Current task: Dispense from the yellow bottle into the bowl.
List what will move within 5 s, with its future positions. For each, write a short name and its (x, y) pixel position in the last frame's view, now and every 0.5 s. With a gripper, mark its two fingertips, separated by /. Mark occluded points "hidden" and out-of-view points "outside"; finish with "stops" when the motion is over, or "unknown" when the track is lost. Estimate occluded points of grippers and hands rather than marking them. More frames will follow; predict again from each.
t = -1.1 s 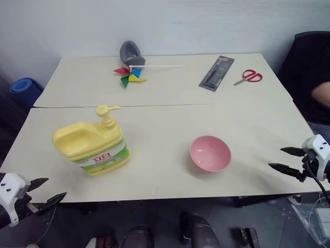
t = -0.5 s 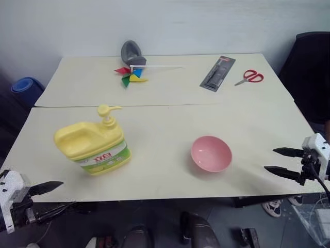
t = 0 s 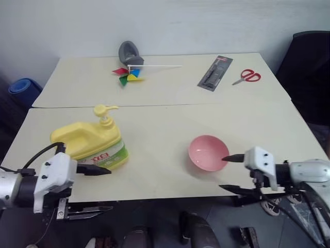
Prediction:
pink bowl: (210, 154) (210, 154) (208, 144) (187, 112) (151, 113) (130, 104) (122, 105) stops
left gripper: (112, 173)/(113, 208) (126, 161)/(127, 194) (123, 139)/(126, 172) (99, 84)/(104, 110) (84, 81)/(85, 84) (95, 97)/(96, 99) (98, 102)/(98, 105) (98, 102)/(98, 105) (98, 103)/(98, 106) stops
right gripper: (221, 159)/(218, 185) (203, 162)/(200, 179) (202, 156)/(198, 161) (186, 128)/(183, 134) (159, 126)/(157, 135) (140, 118)/(140, 128) (134, 118)/(133, 129) stops

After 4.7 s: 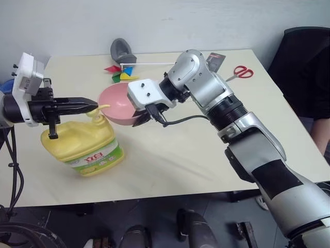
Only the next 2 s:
pink bowl: (121, 104) (122, 105) (124, 105) (161, 114) (195, 132)
left gripper: (98, 103)/(98, 106) (97, 107)/(98, 110) (99, 106)/(100, 109) (85, 82)/(89, 99) (75, 92)/(74, 130)
right gripper: (132, 117)/(132, 127) (133, 118)/(133, 128) (135, 119)/(134, 129) (167, 126)/(165, 135) (192, 144)/(190, 148)

